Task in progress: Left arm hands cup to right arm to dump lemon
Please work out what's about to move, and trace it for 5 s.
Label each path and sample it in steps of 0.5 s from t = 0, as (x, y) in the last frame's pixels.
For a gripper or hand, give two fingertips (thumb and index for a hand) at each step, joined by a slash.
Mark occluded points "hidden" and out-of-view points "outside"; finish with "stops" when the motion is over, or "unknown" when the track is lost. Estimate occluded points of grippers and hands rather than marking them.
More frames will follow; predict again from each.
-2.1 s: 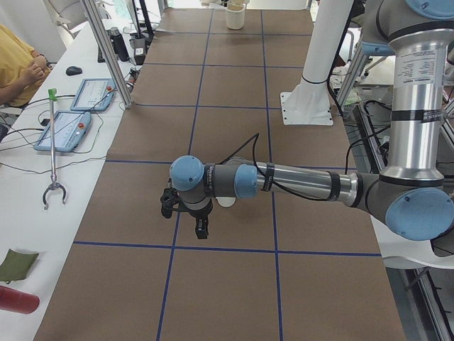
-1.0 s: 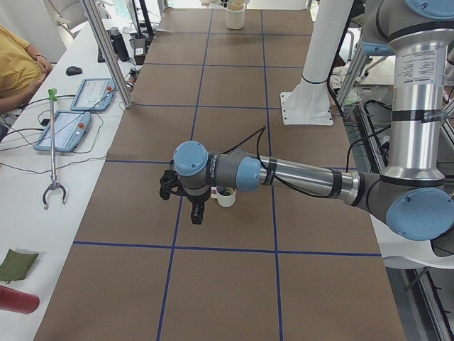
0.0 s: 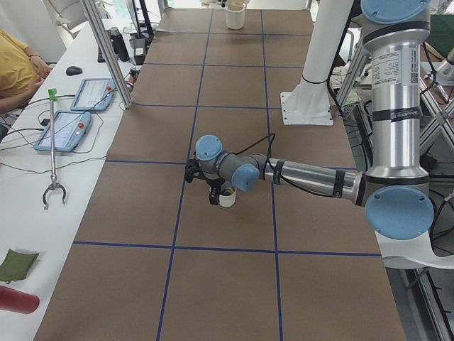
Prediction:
white cup with handle: (226, 197) (226, 197) (226, 195) (216, 167) (201, 129) (204, 99) (205, 75) (202, 71) (197, 71) stops
human hand on the right: (40, 70)/(45, 75) (10, 34)/(6, 32) (6, 30)/(1, 26) (5, 32)/(0, 28) (4, 33)/(0, 30) outside outside outside outside outside outside
robot's left gripper: (217, 201)/(221, 182) (224, 207)/(228, 189) (226, 203)/(228, 196) (215, 173)/(215, 173) (206, 130)/(206, 129) (211, 94)/(211, 94) (211, 73)/(211, 73) (208, 69)/(208, 68) (199, 69)/(199, 69) stops
robot's right gripper: (224, 8)/(221, 3) (225, 9)/(222, 4) (225, 10)/(222, 5) (224, 9)/(221, 5) (221, 12)/(218, 8) (216, 30)/(211, 27) (210, 53)/(204, 49) (211, 67)/(205, 62) (219, 75)/(213, 69) (220, 76)/(214, 69) (215, 74)/(210, 66)

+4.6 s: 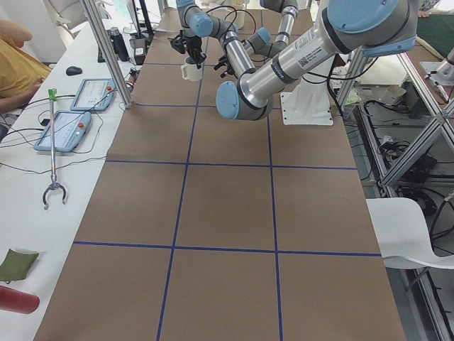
white cup with handle: (192, 70) (196, 69) (201, 69) (205, 70) (206, 70) (208, 69) (209, 69) (209, 69) (209, 67) stops
human hand on the left: (39, 77)/(45, 79) (39, 76)/(44, 78) (37, 75)/(42, 76) (33, 70)/(38, 71) (34, 71)/(39, 73) (36, 72)/(41, 74) stops
human hand on the right: outside outside (11, 38)/(6, 35) (27, 53)/(24, 53) (30, 58)/(30, 60) (33, 63)/(36, 68) (35, 66)/(39, 72) stops
robot's left gripper: (200, 69)/(199, 68) (202, 68)/(202, 68) (208, 67)/(207, 67) (211, 68)/(211, 68) (213, 68)/(212, 68) (216, 67)/(215, 67) (216, 67)/(216, 67) (217, 67)/(216, 66) (220, 62)/(211, 55) (219, 59)/(208, 51) (211, 60)/(200, 50)
robot's right gripper: (219, 76)/(213, 69) (214, 74)/(210, 66) (213, 75)/(209, 67) (213, 75)/(209, 67) (212, 75)/(208, 67) (212, 75)/(208, 67) (212, 75)/(208, 67) (211, 75)/(208, 67) (211, 75)/(208, 67) (211, 74)/(207, 67) (208, 66)/(206, 59)

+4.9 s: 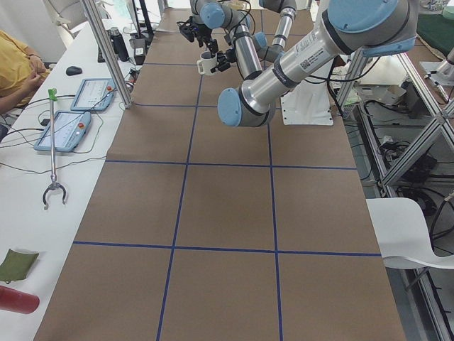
robot's left gripper: (213, 58)/(202, 48) (208, 66)/(198, 55) (208, 68)/(198, 57) (208, 69)/(198, 58) (207, 69)/(197, 58) (205, 68)/(195, 57) (201, 62)/(190, 52) stops
robot's right gripper: (209, 70)/(206, 63) (206, 51)/(204, 45) (208, 22)/(207, 17) (219, 7)/(220, 7) outside outside outside outside outside outside (188, 12)/(191, 18)

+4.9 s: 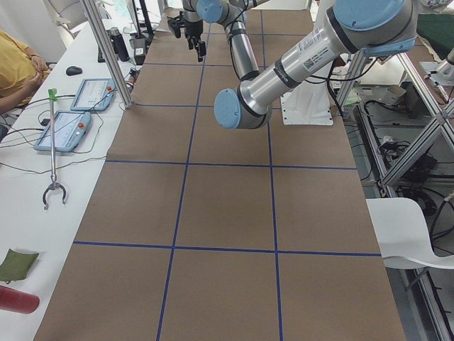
robot's left gripper: (200, 62)/(192, 51) (201, 62)/(193, 51) (200, 62)/(193, 52) (198, 60)/(191, 50) (204, 60)/(198, 51) (208, 58)/(203, 50) (208, 59)/(204, 52) (208, 59)/(205, 53) (207, 58)/(206, 55) (206, 57)/(206, 57) (202, 53)/(202, 53)
robot's right gripper: (191, 2)/(195, 11) (185, 35)/(186, 34) (188, 56)/(188, 48) (199, 69)/(199, 60) (204, 70)/(203, 61) (202, 68)/(203, 59) (201, 67)/(202, 58) (199, 65)/(200, 57) (199, 65)/(200, 57) (201, 67)/(201, 57) (207, 74)/(207, 64)

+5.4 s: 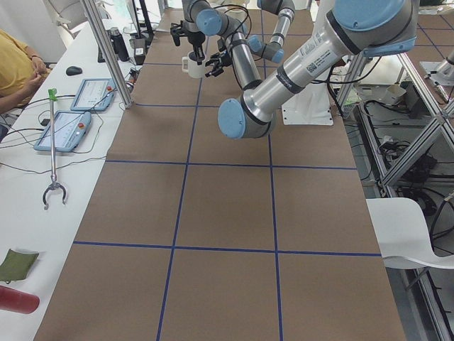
white cup with handle: (194, 66) (199, 112) (204, 149) (209, 167) (214, 185) (214, 185) (214, 185) (214, 185) hidden hidden hidden
robot's left gripper: (200, 65)/(200, 64) (205, 108)/(204, 108) (204, 156)/(204, 156) (210, 177)/(210, 177) (208, 188)/(211, 181) (187, 192)/(193, 172) (180, 207)/(187, 185) (188, 228)/(194, 204) (189, 231)/(196, 206) (198, 241)/(205, 217) (198, 241)/(205, 217)
robot's right gripper: (205, 75)/(204, 65) (197, 58)/(196, 50) (196, 38)/(196, 31) (207, 20)/(206, 14) (216, 12)/(212, 7) (218, 6)/outside (223, 4)/outside (227, 5)/outside stops

